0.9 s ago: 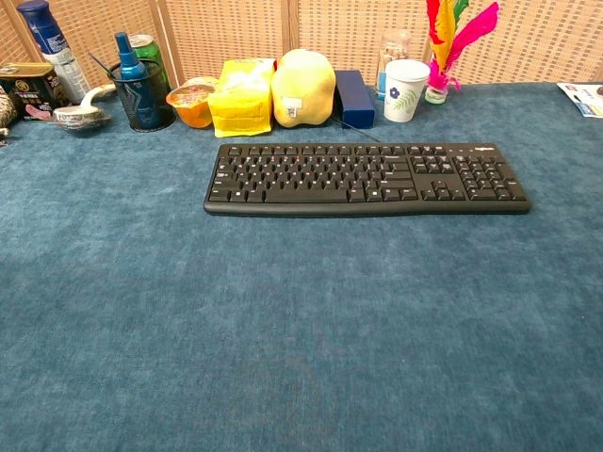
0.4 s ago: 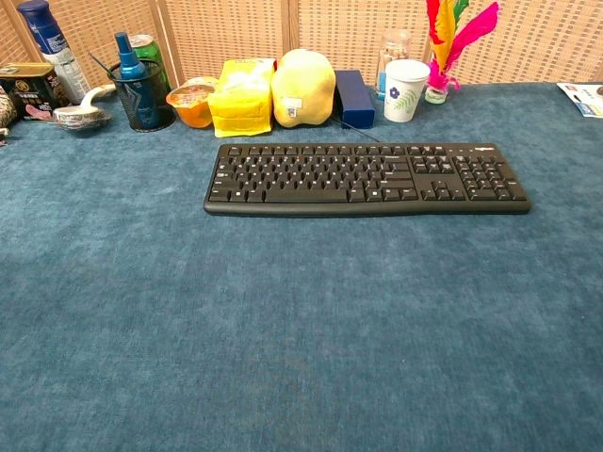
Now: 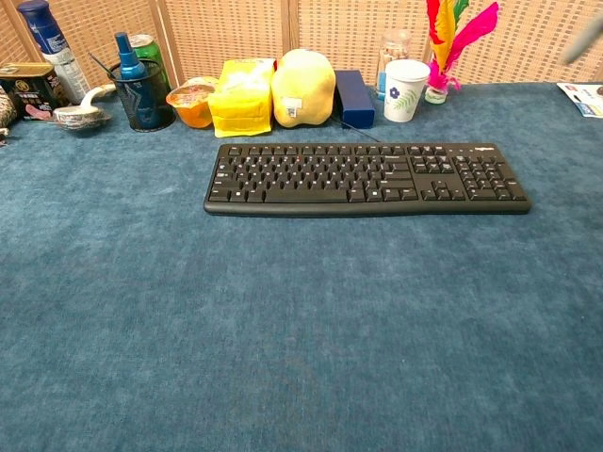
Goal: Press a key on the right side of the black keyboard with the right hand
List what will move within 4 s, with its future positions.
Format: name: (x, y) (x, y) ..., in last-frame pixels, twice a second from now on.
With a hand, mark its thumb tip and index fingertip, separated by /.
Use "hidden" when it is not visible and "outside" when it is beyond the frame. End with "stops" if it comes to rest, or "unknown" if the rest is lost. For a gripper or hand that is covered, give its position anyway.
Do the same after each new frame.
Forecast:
right white and black robot hand: (601, 68)/(566, 62) (495, 105)/(448, 105) (462, 144)/(426, 147) (481, 161)/(448, 167) (480, 155)/(447, 160) (523, 111)/(484, 110) outside outside outside

